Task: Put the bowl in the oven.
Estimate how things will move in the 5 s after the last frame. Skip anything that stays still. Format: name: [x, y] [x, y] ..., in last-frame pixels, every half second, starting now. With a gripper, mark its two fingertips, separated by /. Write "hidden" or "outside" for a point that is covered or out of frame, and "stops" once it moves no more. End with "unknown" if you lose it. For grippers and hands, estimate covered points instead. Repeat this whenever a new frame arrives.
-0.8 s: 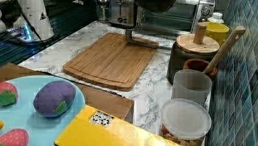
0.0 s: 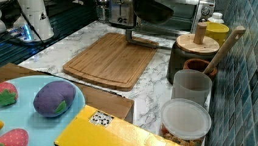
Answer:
black bowl: [154, 11] [160, 18] [162, 20] [162, 20] [163, 19] [167, 18] [172, 17] [174, 15] [174, 15] [175, 17] [174, 18]
robot gripper: [143, 11]/[146, 8] [148, 18]/[152, 16] [151, 21]/[155, 19] [153, 21]/[156, 19] [154, 20]/[157, 18] [158, 19]/[162, 17] [163, 17]/[166, 16] [165, 16]/[168, 14] [165, 15]/[169, 14] [166, 17]/[169, 15] [164, 21]/[173, 18]

